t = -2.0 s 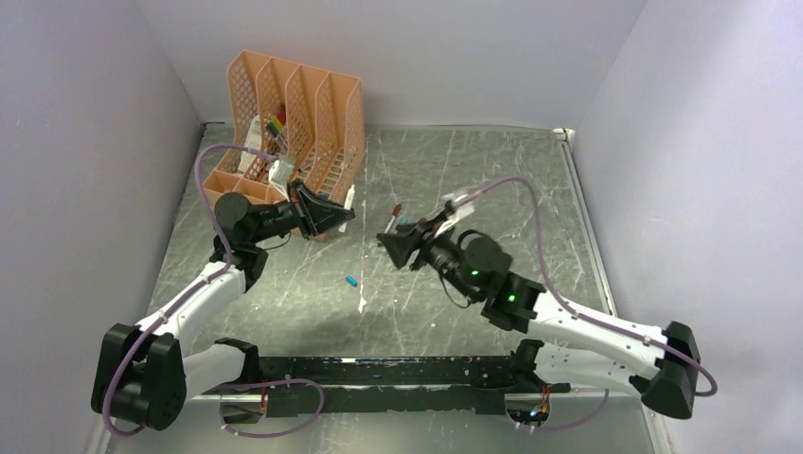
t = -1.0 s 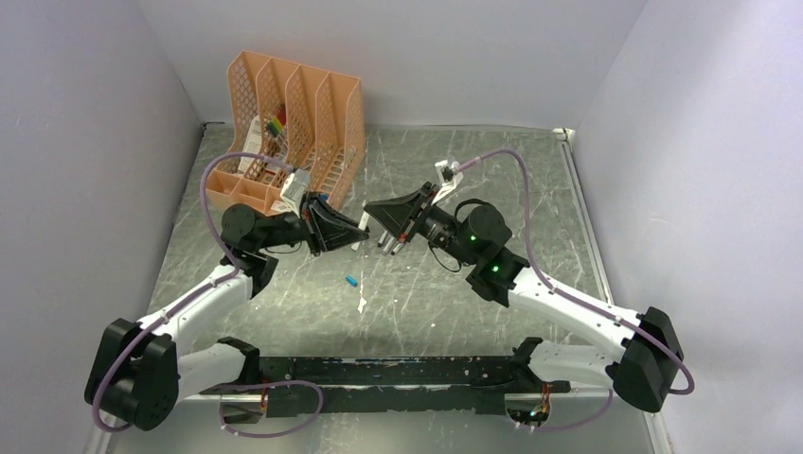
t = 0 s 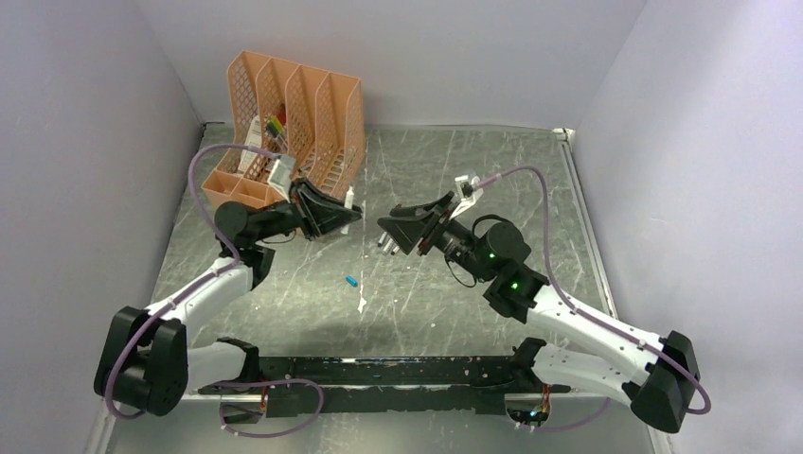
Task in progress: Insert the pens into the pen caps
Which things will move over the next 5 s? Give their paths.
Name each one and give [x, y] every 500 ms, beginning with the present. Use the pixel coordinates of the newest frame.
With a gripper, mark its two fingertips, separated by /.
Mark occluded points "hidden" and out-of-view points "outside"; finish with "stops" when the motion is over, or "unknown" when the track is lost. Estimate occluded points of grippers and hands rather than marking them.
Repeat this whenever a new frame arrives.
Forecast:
white pen: [348, 209] [328, 199] [324, 201] [324, 204] [324, 206] [365, 229] [382, 234] stops
blue pen cap: [351, 281] [351, 281] hidden hidden hidden [398, 193] [395, 191] [392, 192] [391, 193] stops
robot's left gripper: [359, 210]/[359, 211] [338, 199]/[338, 200] [334, 200]/[334, 200] [334, 204]/[334, 204] [334, 205]/[335, 205] [380, 232]/[381, 233] [394, 233]/[395, 234] stops
robot's right gripper: [379, 218]/[390, 210] [355, 282]/[358, 280] [348, 284]/[356, 278] [348, 281]/[354, 277] [366, 278]/[367, 277] [398, 198]/[399, 198] [397, 192]/[398, 191] [393, 193]/[394, 193] [391, 194]/[392, 194] [390, 196]/[391, 195] [389, 200]/[390, 200]

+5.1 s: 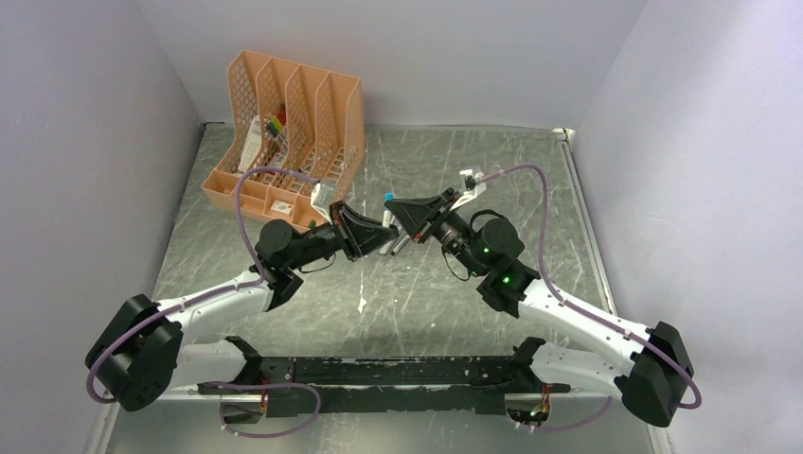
white pen: [385, 228] [390, 223] [394, 222] [400, 239] [400, 238] [400, 236] [400, 233] [399, 223] [397, 215] [393, 210] [390, 206]
blue pen cap: [389, 198] [395, 197] [401, 196] [409, 220] [409, 220] [408, 219] [408, 218] hidden hidden hidden hidden
robot's left gripper: [396, 228]/[396, 228] [399, 219]/[399, 220] [406, 220]/[406, 221] [412, 242]/[412, 244] [412, 242]/[412, 243] [410, 239]/[410, 240] [414, 233]/[414, 234] [412, 222]/[411, 224] [411, 220]/[410, 221] [406, 217]/[405, 218] [403, 214]/[402, 215]
robot's right gripper: [388, 201]/[389, 200] [392, 200]/[397, 198] [405, 200]/[417, 193] [402, 188]/[414, 180] [394, 199]/[401, 192] [395, 202]/[396, 200] [399, 197]/[400, 196] [398, 190]/[400, 188] [398, 190]/[400, 188] [394, 187]/[395, 186] [392, 185]/[394, 184]

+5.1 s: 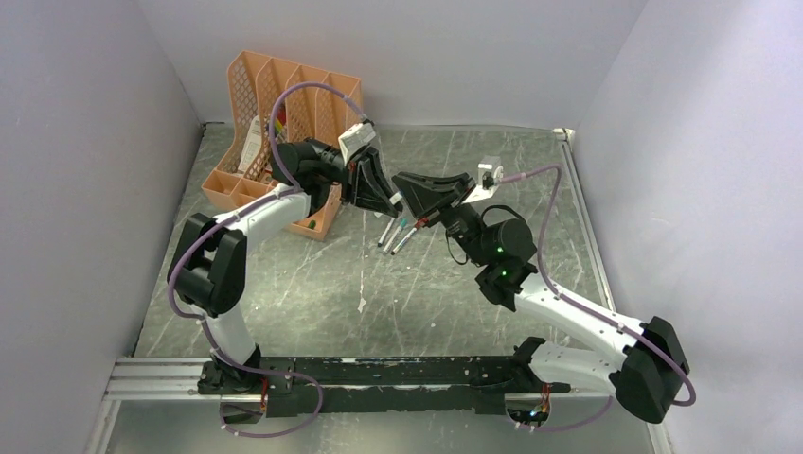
white pen: [389, 204] [388, 201] [391, 203] [400, 204] [405, 222] [413, 240] stops
blue pen cap: hidden hidden hidden [410, 181] [419, 204] [428, 225] [432, 235] [432, 233] hidden hidden hidden
robot's left gripper: [402, 211]/[401, 212] [401, 206]/[400, 207] [406, 211]/[405, 212] [411, 201]/[412, 202] [405, 222]/[406, 222] [416, 244]/[417, 245] [419, 244]/[423, 248] [426, 234]/[431, 239] [434, 250]/[436, 253] [426, 247]/[430, 250] [421, 240]/[427, 244]
robot's right gripper: [390, 182]/[392, 181] [389, 177]/[391, 175] [391, 196]/[398, 190] [438, 232]/[454, 230] [444, 253]/[462, 254] [441, 257]/[460, 258] [444, 260]/[463, 260] stops

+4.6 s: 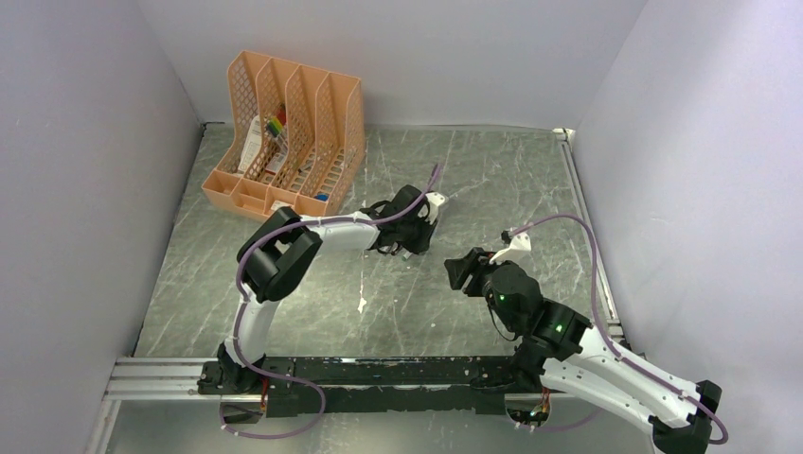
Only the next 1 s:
robot's left gripper: [423, 244]/[427, 247] [425, 229]/[439, 240] [432, 210]/[450, 224]

